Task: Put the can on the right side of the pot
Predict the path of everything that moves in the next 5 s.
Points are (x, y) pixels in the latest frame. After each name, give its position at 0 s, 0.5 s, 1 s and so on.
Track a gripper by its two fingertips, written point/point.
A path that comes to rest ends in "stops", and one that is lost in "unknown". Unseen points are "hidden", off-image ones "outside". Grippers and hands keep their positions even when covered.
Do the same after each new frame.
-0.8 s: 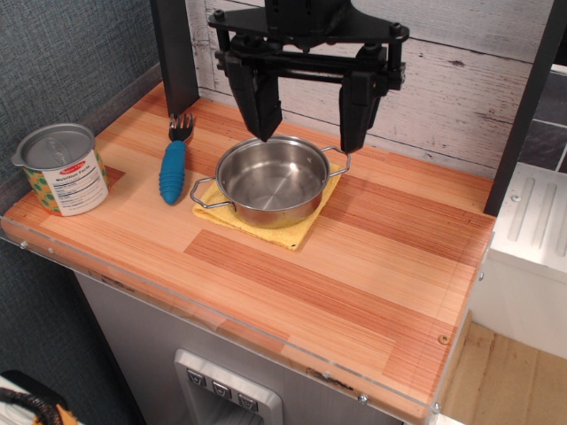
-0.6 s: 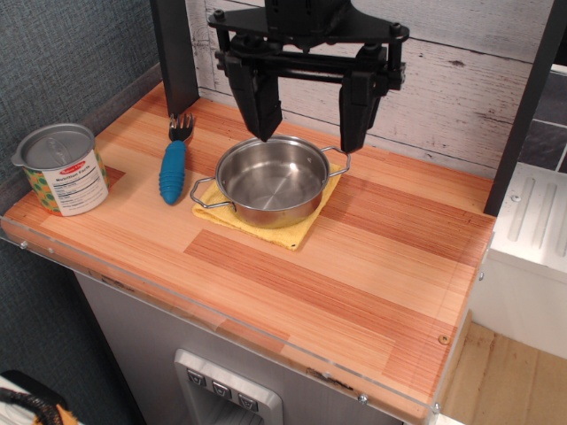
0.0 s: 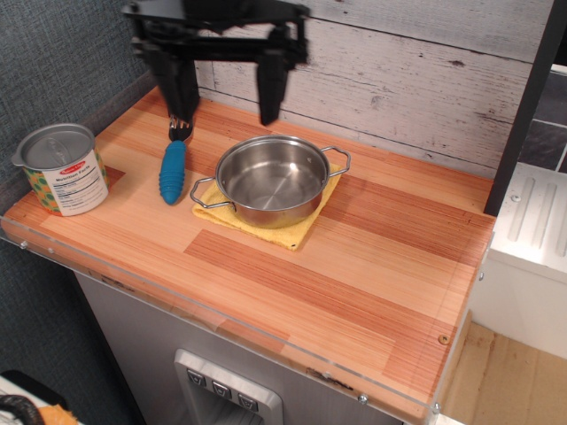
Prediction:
toy pineapple can: (63, 170) (63, 170) (63, 170) (63, 170) (63, 170) (65, 174) (79, 184) (109, 200) (138, 216) (174, 237) (214, 254)
black robot gripper: (185, 120)/(268, 124) (71, 104)/(156, 100) (29, 91)/(101, 84) (12, 99)/(78, 90) (14, 124)/(76, 112) (14, 151)/(71, 133) (25, 171)/(79, 149) (55, 186)/(112, 163) (85, 200)/(144, 176) (121, 221)/(179, 190) (159, 233)/(217, 201)

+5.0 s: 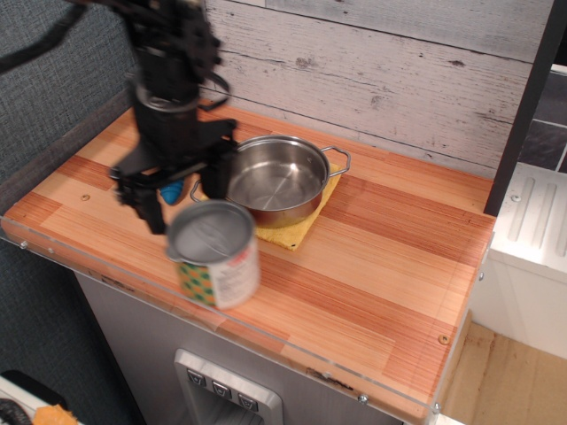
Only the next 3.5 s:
toy pineapple can: (214, 254) (249, 264) (283, 274) (318, 271) (369, 257) (405, 244) (410, 242) (410, 242)
black robot gripper: (159, 233)/(217, 201) (193, 251)/(241, 212) (227, 269)/(266, 223) (266, 278)/(284, 226) (318, 271)/(324, 220) (352, 257)/(356, 210) (321, 212)/(341, 161) (256, 158)/(301, 115)

